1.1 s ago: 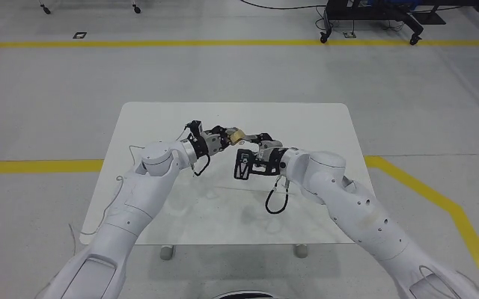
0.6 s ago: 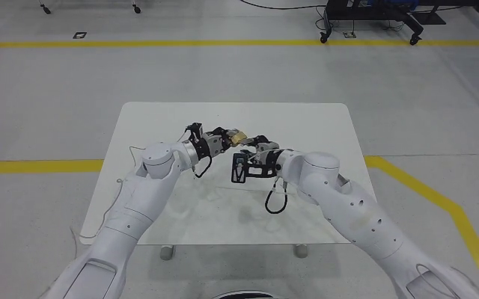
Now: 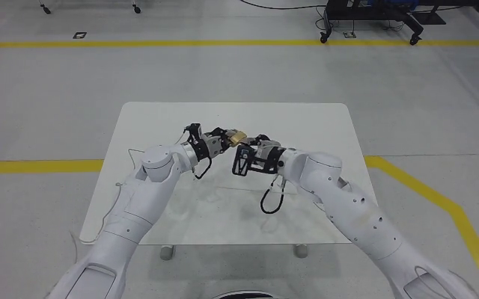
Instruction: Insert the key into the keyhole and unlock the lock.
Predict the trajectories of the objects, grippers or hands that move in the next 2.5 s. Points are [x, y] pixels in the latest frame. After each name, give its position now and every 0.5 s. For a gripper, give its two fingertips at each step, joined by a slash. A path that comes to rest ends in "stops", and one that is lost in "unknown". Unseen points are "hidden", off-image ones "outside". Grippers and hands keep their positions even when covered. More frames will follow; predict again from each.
brass padlock: [236, 137] [234, 135] [233, 135] [237, 147] [246, 167] [246, 167]
small key with ring: [242, 143] [241, 141] [240, 142] [241, 156] [251, 176] [249, 176]
robot's left gripper: [238, 131]/[238, 130] [235, 127]/[235, 127] [233, 125]/[233, 125] [239, 143]/[239, 143] [238, 164]/[245, 159] [206, 139]/[223, 112]
robot's right gripper: [242, 143]/[242, 143] [245, 139]/[245, 138] [246, 141]/[247, 139] [281, 141]/[303, 105] [284, 142]/[308, 105] [287, 138]/[311, 103]

